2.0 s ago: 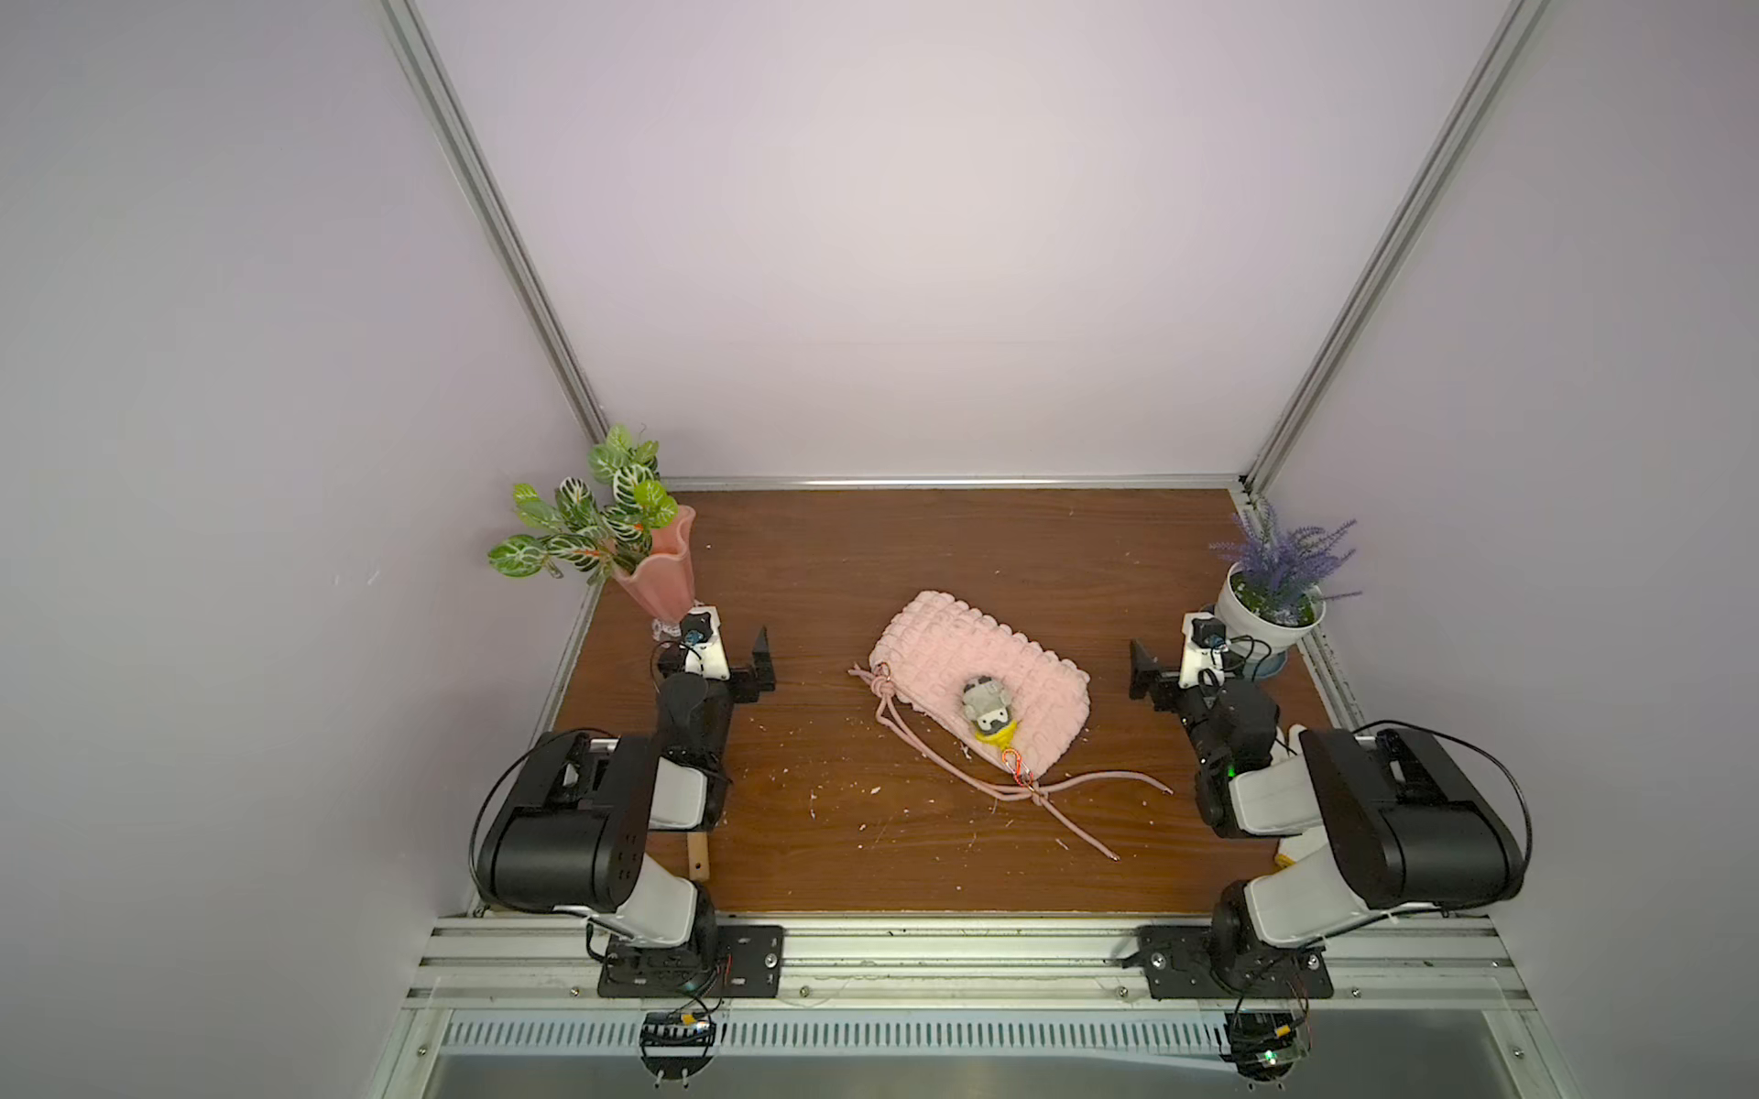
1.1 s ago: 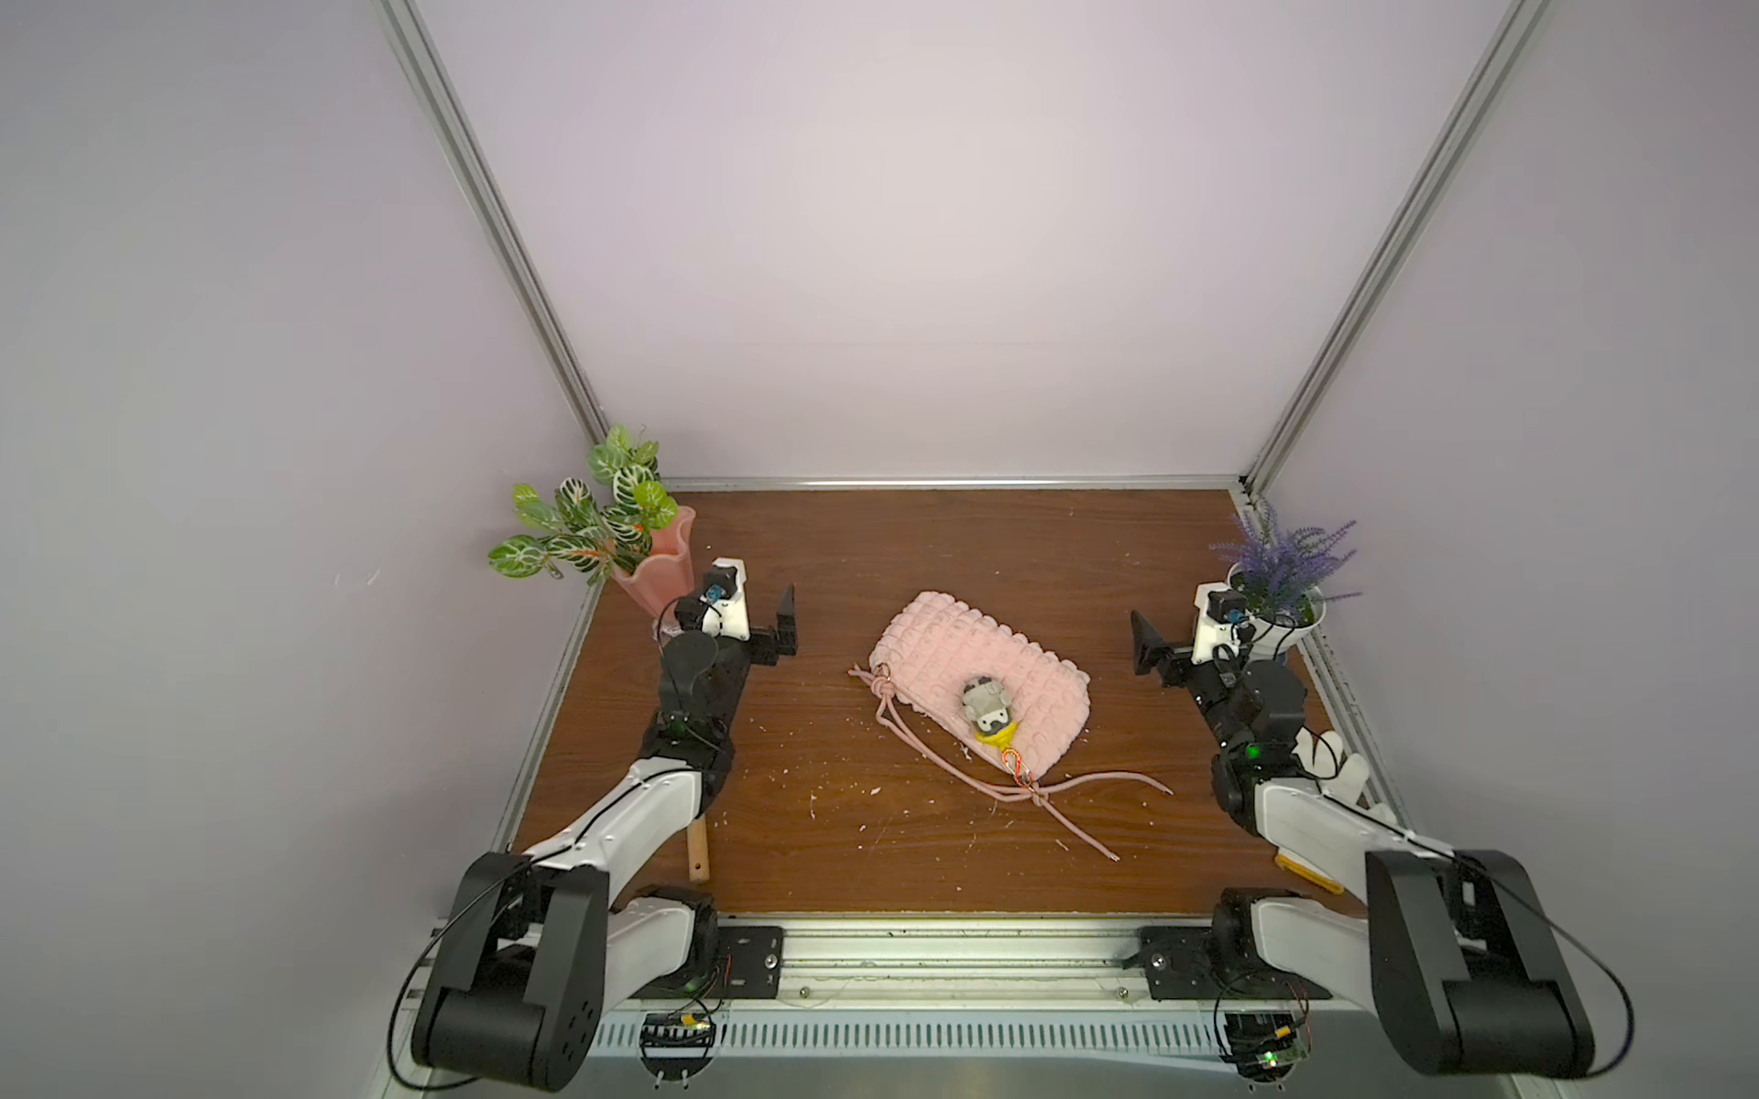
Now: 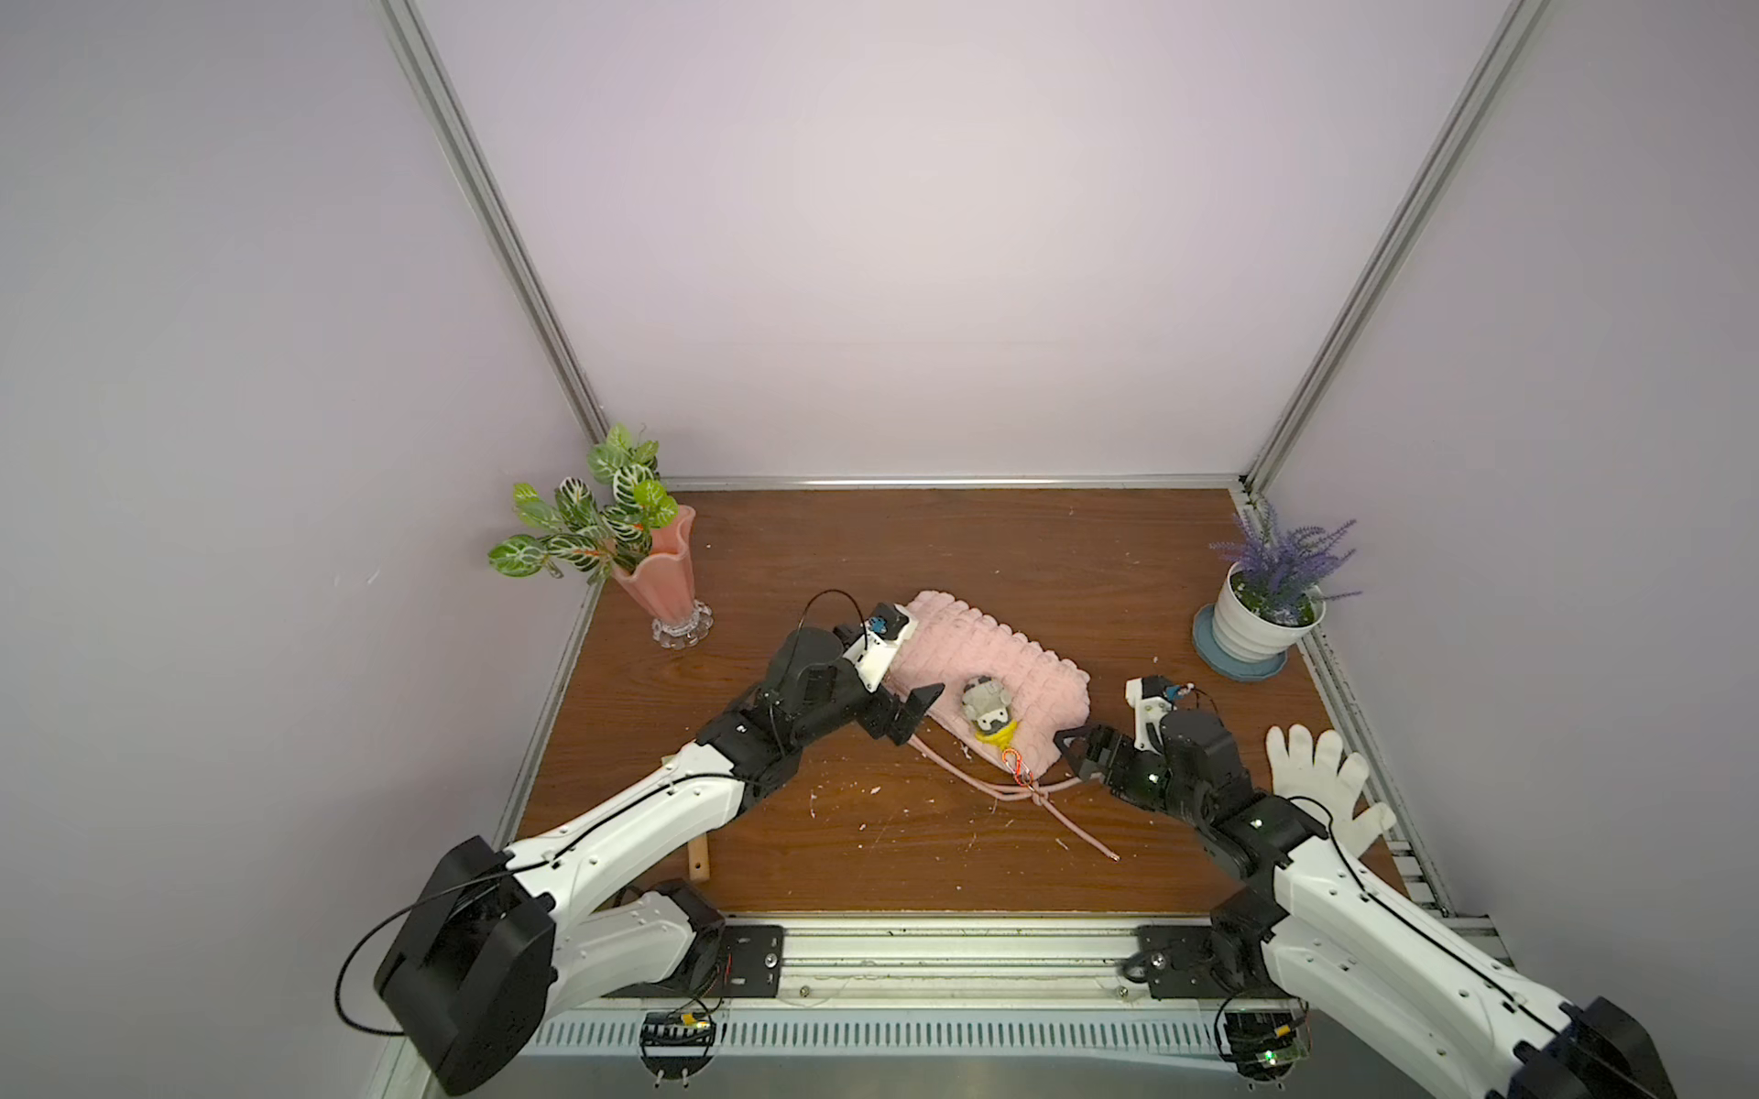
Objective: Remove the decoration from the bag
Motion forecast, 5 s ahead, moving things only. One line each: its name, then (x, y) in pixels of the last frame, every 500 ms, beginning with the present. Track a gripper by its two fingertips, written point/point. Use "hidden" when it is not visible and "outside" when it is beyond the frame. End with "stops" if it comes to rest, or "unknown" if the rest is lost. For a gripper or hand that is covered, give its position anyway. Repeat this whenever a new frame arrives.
pink knitted bag: (979, 687) (979, 687) (970, 679) (956, 657) (950, 646) (945, 648) (939, 664) (913, 683) (895, 694) stops
grey, yellow and blue plush charm: (992, 714) (992, 714) (970, 706) (931, 751) (945, 786) (944, 786) (957, 776) (1002, 729) (987, 705) (994, 702) (1005, 714)
left gripper: (943, 687)/(896, 657) (943, 714)/(904, 676) (934, 736)/(907, 695) (943, 729)/(927, 697) (953, 709)/(941, 679) (975, 730)/(948, 659) (982, 715)/(964, 665) (976, 676)/(971, 658) (956, 676)/(953, 663) stops
right gripper: (1055, 739)/(1094, 725) (1031, 742)/(1075, 725) (1020, 725)/(1055, 706) (1000, 682)/(1020, 678) (986, 657)/(1002, 654) (983, 663)/(999, 657) (992, 675)/(1004, 661) (992, 664)/(997, 640) (990, 649)/(996, 634) (996, 683)/(1007, 663) (1000, 699)/(1018, 676)

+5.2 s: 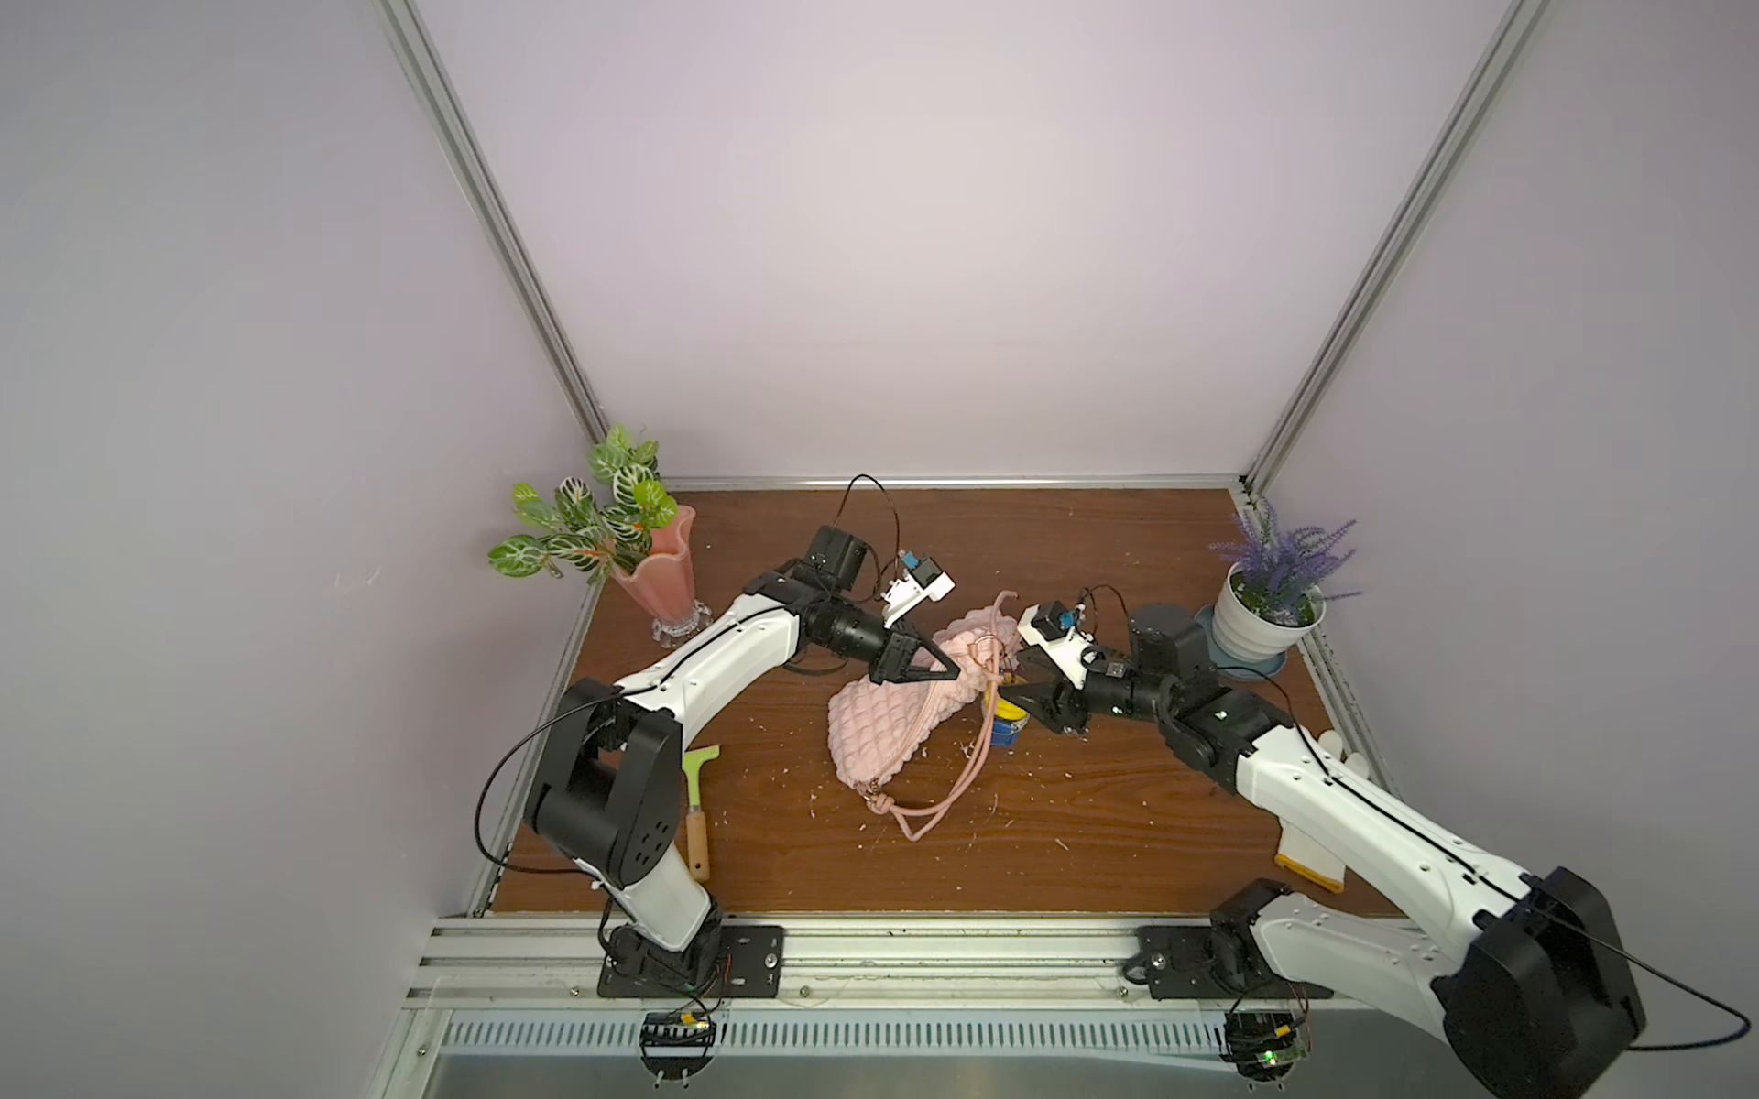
grey, yellow and blue plush charm: (1006, 720) (1003, 725) (1009, 708) (1011, 686) (1007, 684) (1010, 690) (1013, 697) (1018, 700) (1020, 707) (1008, 720) (995, 712)
left gripper: (959, 673)/(956, 665) (965, 673)/(962, 662) (967, 675)/(964, 664) (963, 669)/(960, 658) (957, 655)/(954, 643) (971, 656)/(969, 644) (986, 658)/(983, 645) (992, 656)/(988, 643) (982, 649)/(978, 638) (976, 641)/(973, 630) (976, 632)/(973, 621)
right gripper: (1000, 692)/(1020, 670) (998, 703)/(1011, 676) (1008, 679)/(1020, 664) (1005, 657)/(1014, 646) (996, 650)/(1006, 639) (997, 652)/(1007, 641) (999, 655)/(1008, 644) (1004, 659)/(1012, 648) (1006, 673)/(1016, 659) (995, 698)/(1010, 675) (982, 705)/(1005, 678)

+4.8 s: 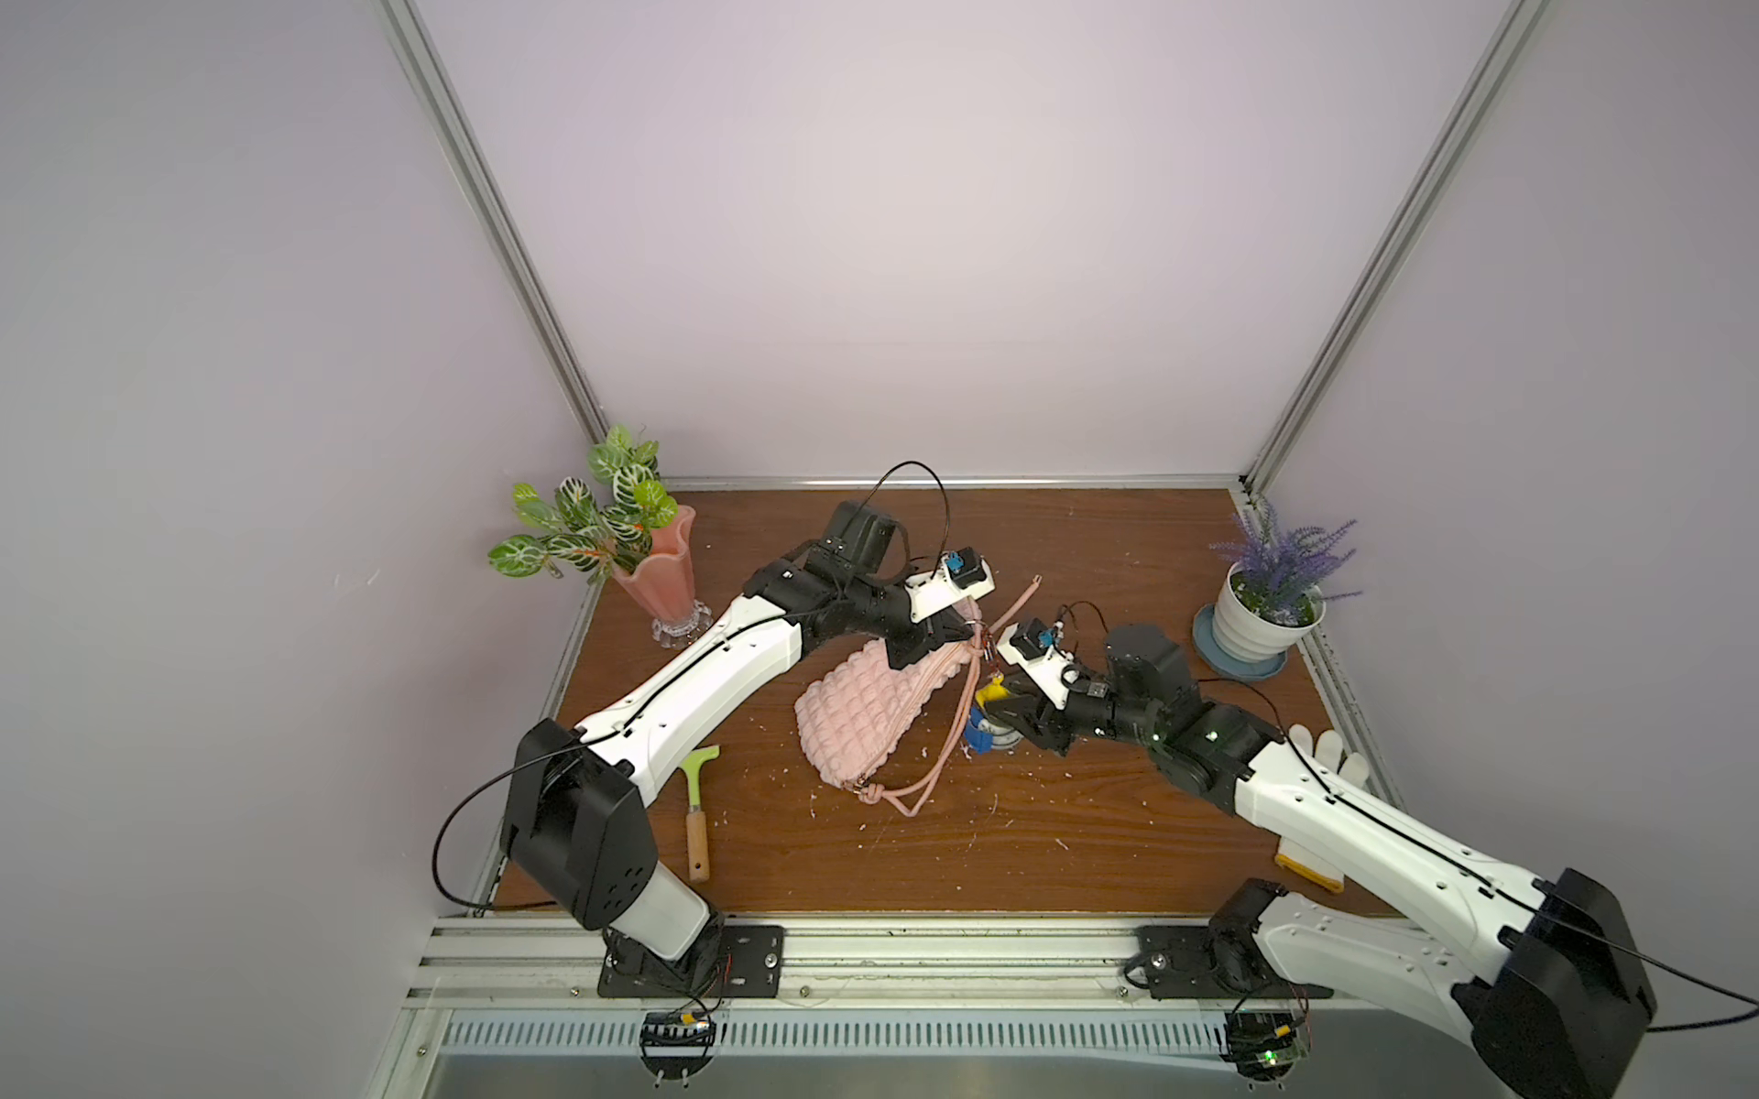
right gripper: (984, 712)/(1003, 681) (979, 695)/(1009, 673) (992, 684)/(1025, 659) (984, 681)/(1014, 668) (981, 690)/(989, 659) (979, 687)/(987, 659) (981, 676)/(987, 662) (977, 676)/(984, 662) (973, 680)/(980, 669) (967, 688)/(973, 676) (961, 697)/(967, 683)

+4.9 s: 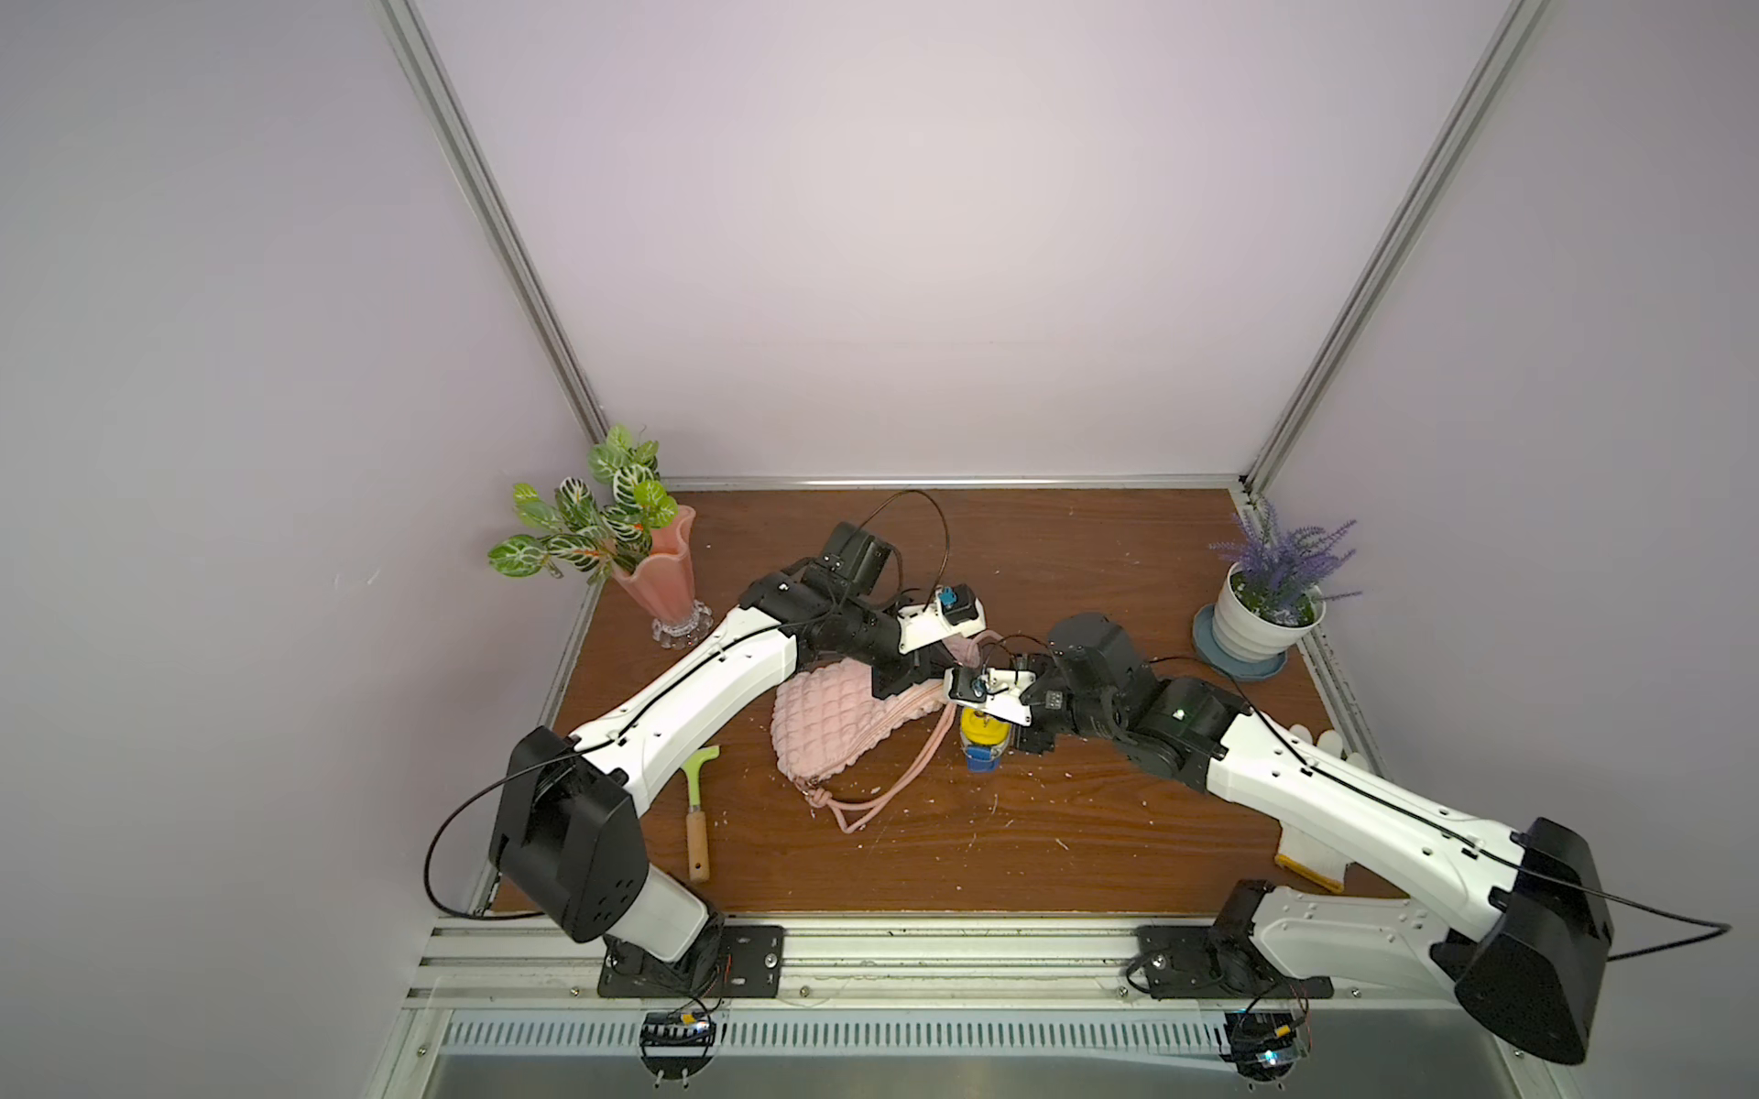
grey, yellow and blue plush charm: (984, 734) (983, 741) (982, 748) (981, 756) (986, 766) (985, 775) (978, 771) (981, 763) (984, 755) stops
right gripper: (962, 695)/(967, 681) (957, 703)/(963, 689) (953, 712)/(958, 696) (948, 720)/(954, 703) (956, 724)/(961, 708) (960, 729)/(967, 713) (963, 728)/(970, 713) (971, 725)/(977, 712) stops

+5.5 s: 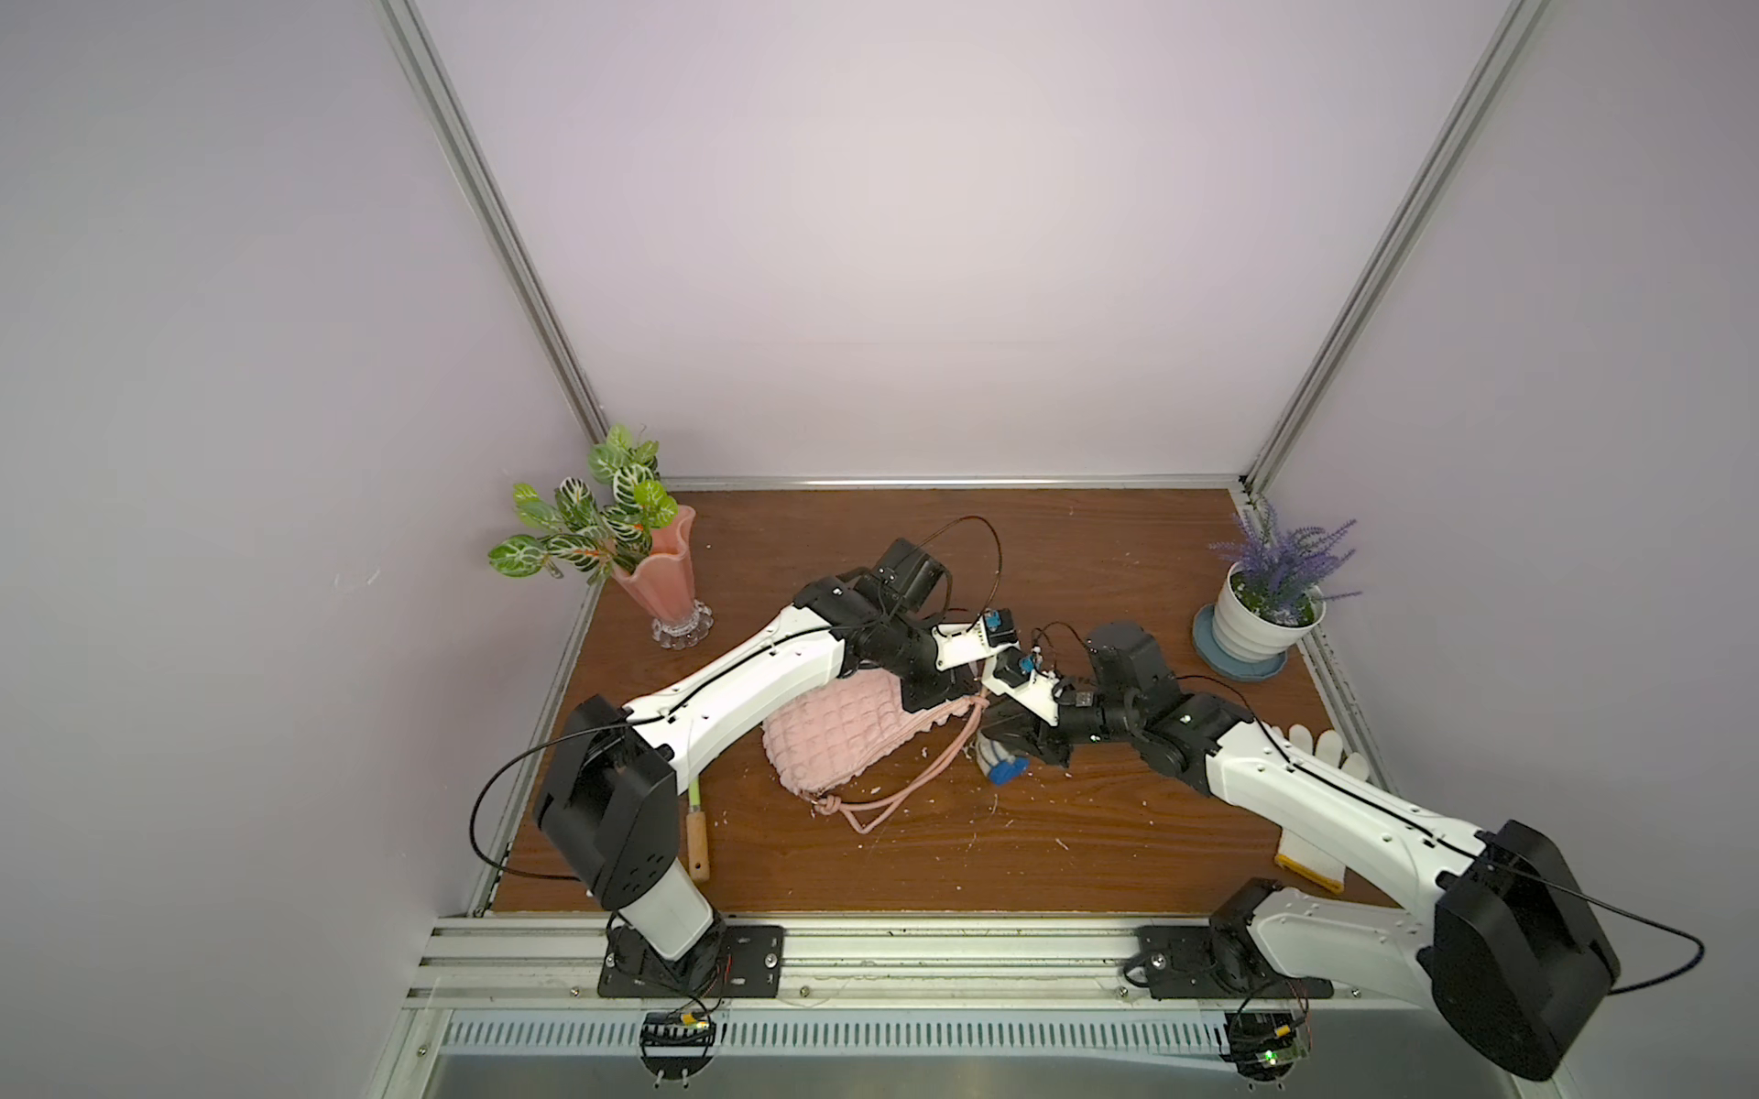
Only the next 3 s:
grey, yellow and blue plush charm: (1003, 756) (1021, 754) (1038, 753) stops
left gripper: (981, 690)/(979, 679) (987, 732)/(985, 717) (994, 775)/(991, 756) (982, 761)/(977, 713) (811, 654)/(760, 639) (748, 629)/(664, 639) (731, 629)/(632, 651)
right gripper: (981, 728)/(987, 709) (1014, 697)/(1027, 681) (1046, 666)/(1067, 654) (1055, 642)/(1092, 633) (1104, 648)/(1165, 649) (1124, 642)/(1193, 644) (1130, 635)/(1201, 637)

